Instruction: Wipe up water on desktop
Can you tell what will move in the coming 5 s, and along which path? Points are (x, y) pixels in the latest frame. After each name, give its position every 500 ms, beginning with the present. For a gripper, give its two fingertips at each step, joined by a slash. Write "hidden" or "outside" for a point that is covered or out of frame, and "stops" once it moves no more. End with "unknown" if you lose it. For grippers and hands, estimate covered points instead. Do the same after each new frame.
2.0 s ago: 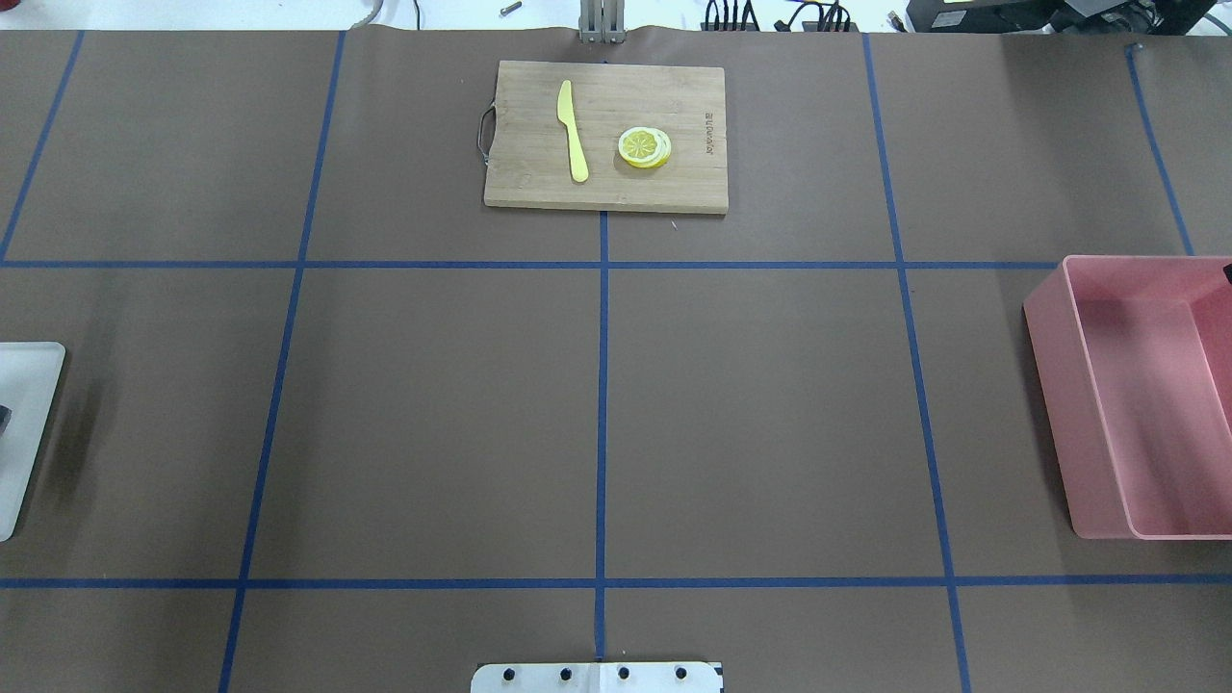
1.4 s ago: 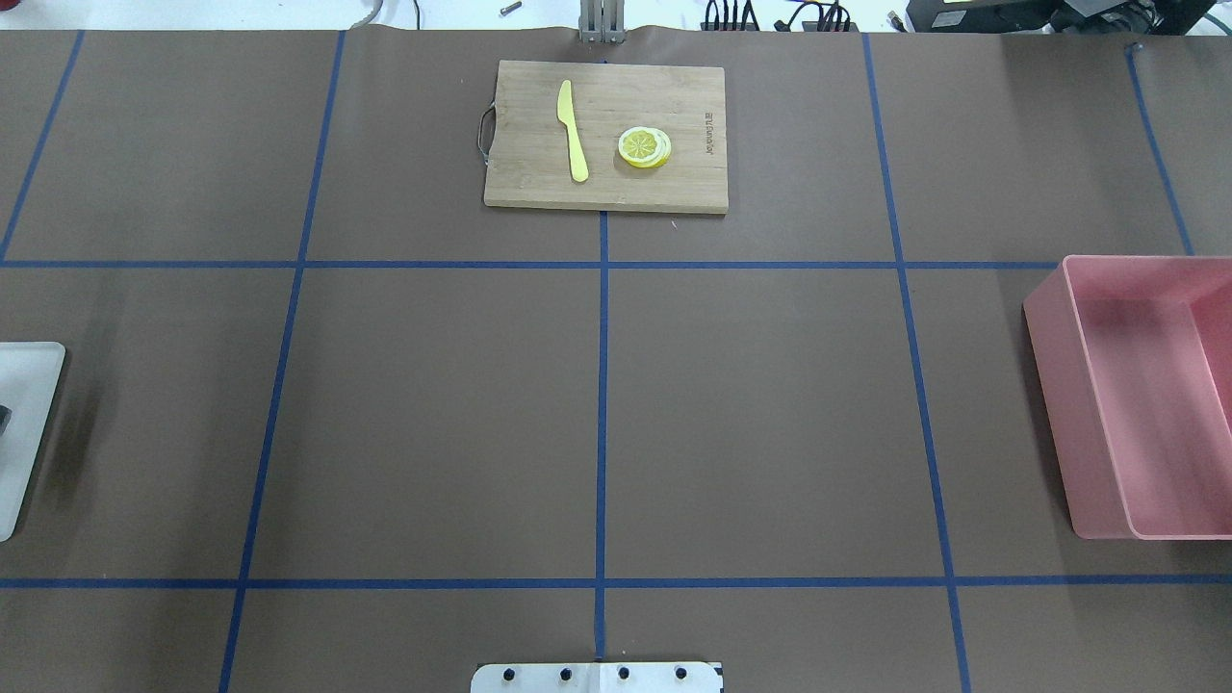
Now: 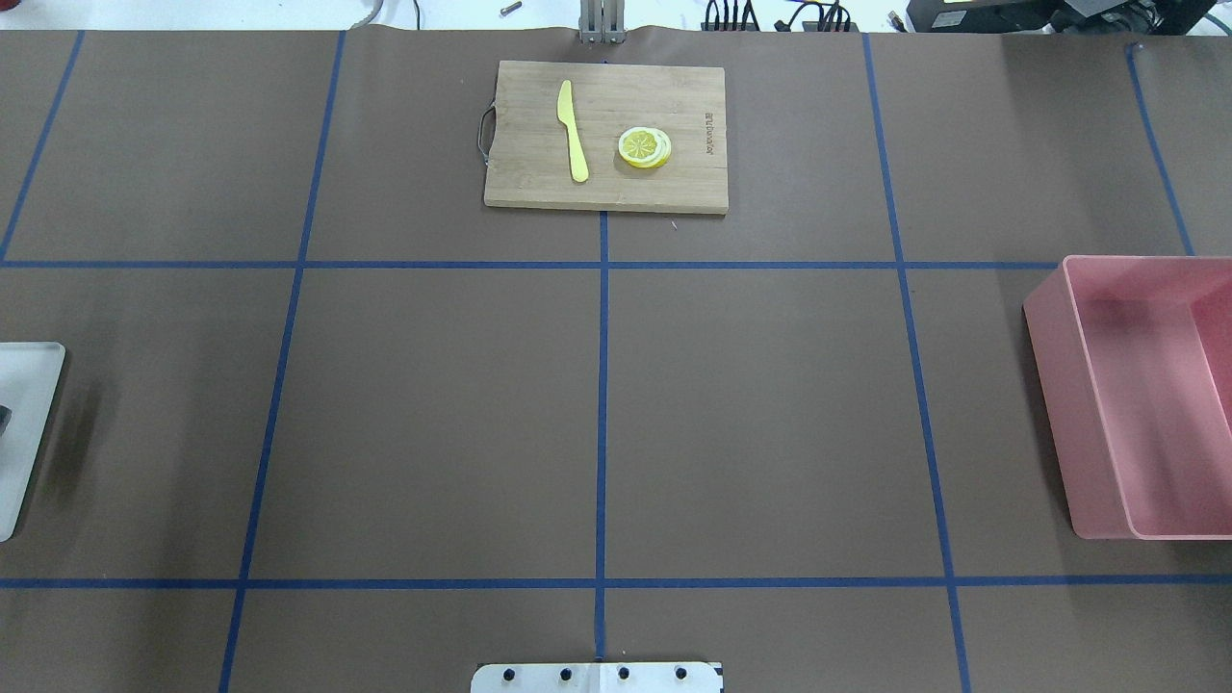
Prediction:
grey and pink cloth: (2, 418) (2, 418) (2, 418) (2, 418) (3, 414) (4, 410) (3, 412) (17, 398) (91, 317) (313, 300) (501, 287)
robot's left gripper: outside outside outside outside outside outside outside outside (42, 271)/(45, 269) (332, 243)/(336, 241) (476, 249)/(480, 247)
robot's right gripper: outside outside outside outside outside outside outside (1185, 277)/outside (1010, 255)/(1082, 251) (802, 265)/(875, 275) (656, 307)/(735, 320)

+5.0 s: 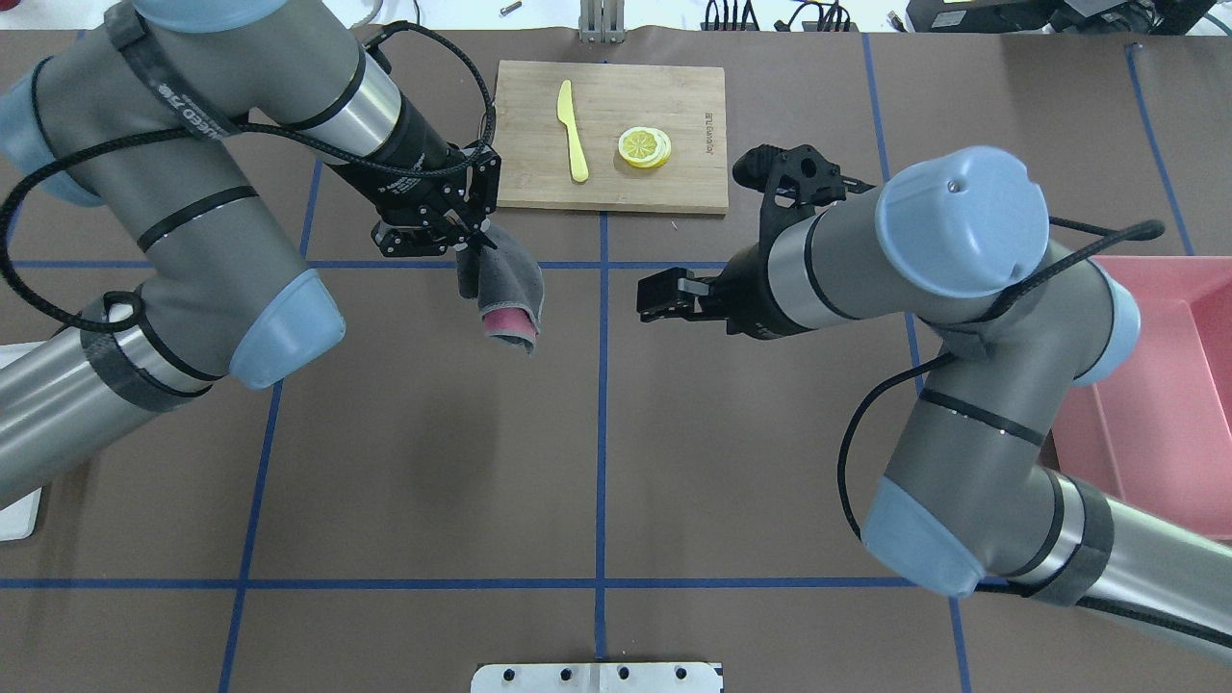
grey and pink cloth: (504, 287) (551, 281) (583, 299) (603, 326) (616, 339) (636, 348) (657, 358) (708, 408) (762, 449) (819, 455) (843, 467)
robot's left gripper: (481, 248)/(485, 246) (538, 243)/(541, 239) (565, 267)/(568, 263) (589, 298)/(591, 294) (594, 308)/(597, 304) (565, 311)/(587, 283) (439, 277)/(492, 200) (369, 310)/(421, 237) (297, 304)/(353, 241) (151, 282)/(213, 248) outside/(48, 263)
robot's right gripper: (648, 311)/(727, 323) (585, 345)/(670, 339) (583, 351)/(664, 321) (582, 356)/(659, 323) (604, 355)/(625, 348) (612, 355)/(616, 353) (652, 362)/(656, 361) (712, 412)/(716, 413) (784, 447)/(788, 447) (875, 451)/(879, 451) (873, 459)/(877, 459)

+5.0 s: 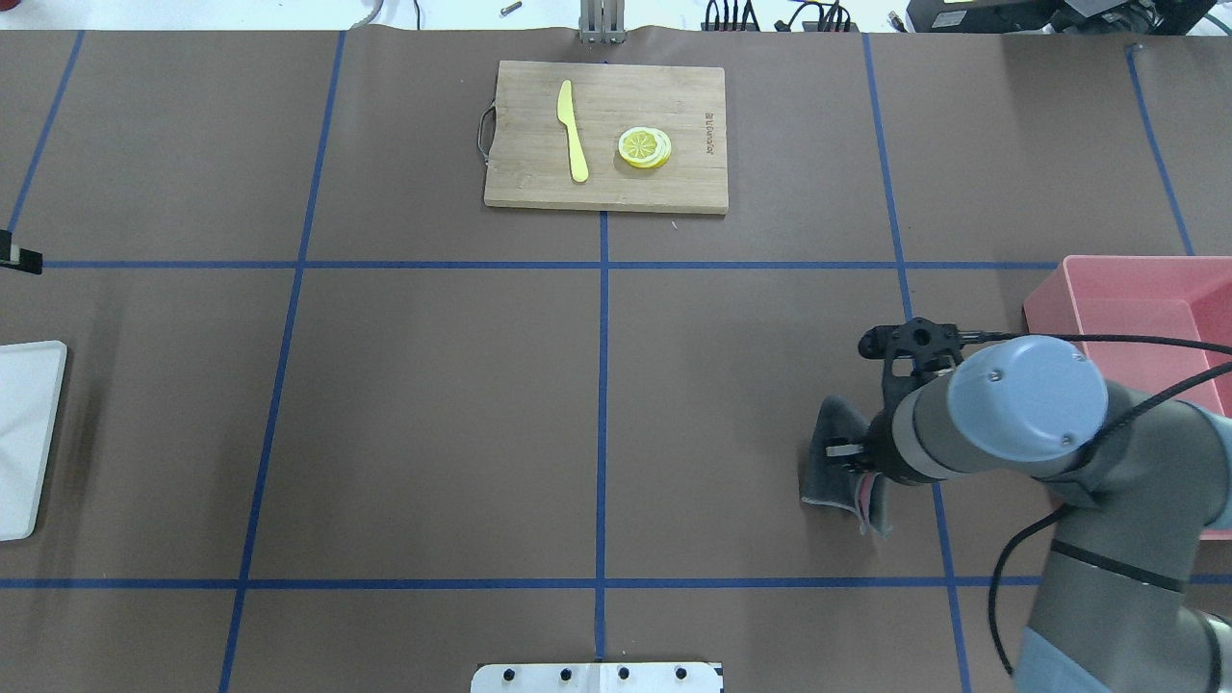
grey and pink cloth: (845, 468) (699, 487) (718, 475) (807, 457) (868, 452) (889, 440) (901, 427) (913, 414) (1082, 378) hidden hidden
robot's left gripper: outside/(38, 264) outside outside outside stops
robot's right gripper: (859, 461)/(863, 461) (693, 485)/(697, 485) (692, 467)/(696, 468) (878, 442)/(882, 442) (884, 443)/(888, 442) (686, 469)/(690, 469) (678, 456)/(682, 457) (877, 415)/(881, 415) (1104, 365)/(1109, 364) outside outside

